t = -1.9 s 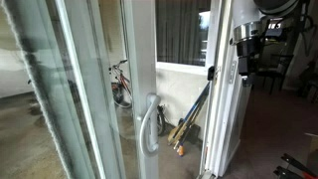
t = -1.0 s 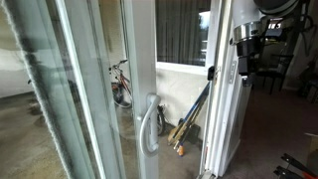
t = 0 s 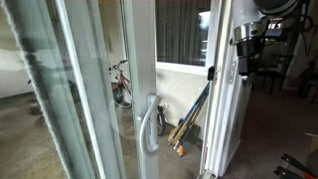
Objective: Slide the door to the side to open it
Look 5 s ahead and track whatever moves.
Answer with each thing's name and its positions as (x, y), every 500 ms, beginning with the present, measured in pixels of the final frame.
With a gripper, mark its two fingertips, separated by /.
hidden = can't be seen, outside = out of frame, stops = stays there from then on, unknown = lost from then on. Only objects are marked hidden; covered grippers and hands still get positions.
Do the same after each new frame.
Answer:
gripper: (254, 84)/(247, 86) (254, 84)/(247, 86) (254, 84)/(247, 86) (254, 84)/(247, 86) (254, 84)/(247, 86) (256, 81)/(250, 84) (257, 63)/(255, 68) (248, 56)/(246, 62) (247, 56)/(244, 61) (241, 67)/(238, 74) (240, 69)/(237, 76)

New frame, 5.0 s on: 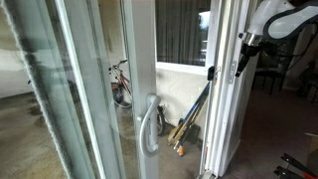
gripper: (240, 69)/(237, 76) (234, 69)/(232, 76) (222, 68)/(220, 75) (218, 72)/(216, 80) (216, 76)/(216, 84) (217, 77)/(216, 85) (214, 75)/(213, 83) (213, 76)/(211, 85) (211, 82)/(210, 91) (210, 79)/(209, 88) (215, 85)/(214, 94)

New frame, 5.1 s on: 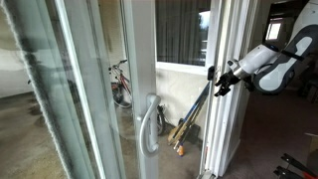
sliding screen door with black latch: (124, 87) (124, 87) (124, 87) (124, 87) (124, 87) (124, 87) (124, 87) (124, 87) (122, 87) (117, 87) (108, 88)
gripper: (216, 86)/(215, 95) (215, 81)/(214, 91) (215, 73)/(213, 82) (215, 70)/(212, 78) (215, 74)/(211, 82) (214, 74)/(211, 82) (213, 75)/(210, 83) (211, 73)/(208, 81) (211, 73)/(208, 81) (210, 74)/(207, 82) (208, 75)/(206, 84)

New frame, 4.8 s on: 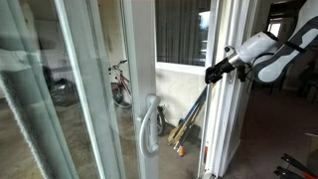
sliding screen door with black latch: (111, 88) (105, 88) (104, 88) (104, 88) (104, 88) (104, 88) (104, 88) (102, 88) (101, 89) stops
gripper: (209, 74)/(207, 83) (206, 79)/(205, 88) (205, 85)/(205, 96) (212, 83)/(211, 93) (218, 78)/(216, 86) (218, 74)/(215, 82) (212, 73)/(210, 82) (209, 76)/(208, 85) (207, 78)/(207, 88) (204, 83)/(205, 93) (203, 86)/(205, 96)

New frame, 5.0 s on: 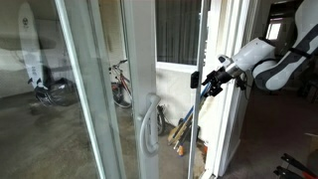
gripper: (203, 86)/(205, 96) (204, 85)/(206, 96) (213, 84)/(213, 93) (203, 82)/(203, 91) (198, 82)/(198, 92) (197, 83)/(197, 93) (197, 86)/(198, 96) (205, 90)/(206, 101) (205, 89)/(205, 100) (206, 70)/(201, 76) (196, 55)/(190, 60)

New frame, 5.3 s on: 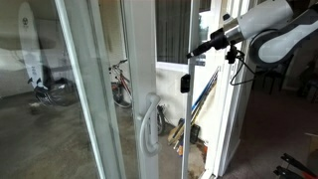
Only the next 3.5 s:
sliding screen door with black latch: (93, 89) (91, 89) (88, 89) stops
gripper: (193, 53)/(187, 57) (188, 53)/(182, 57) (183, 55)/(176, 59) (181, 55)/(174, 60) (180, 55)/(172, 62) (183, 49)/(175, 54) (193, 47)/(185, 51) (197, 50)/(188, 54)

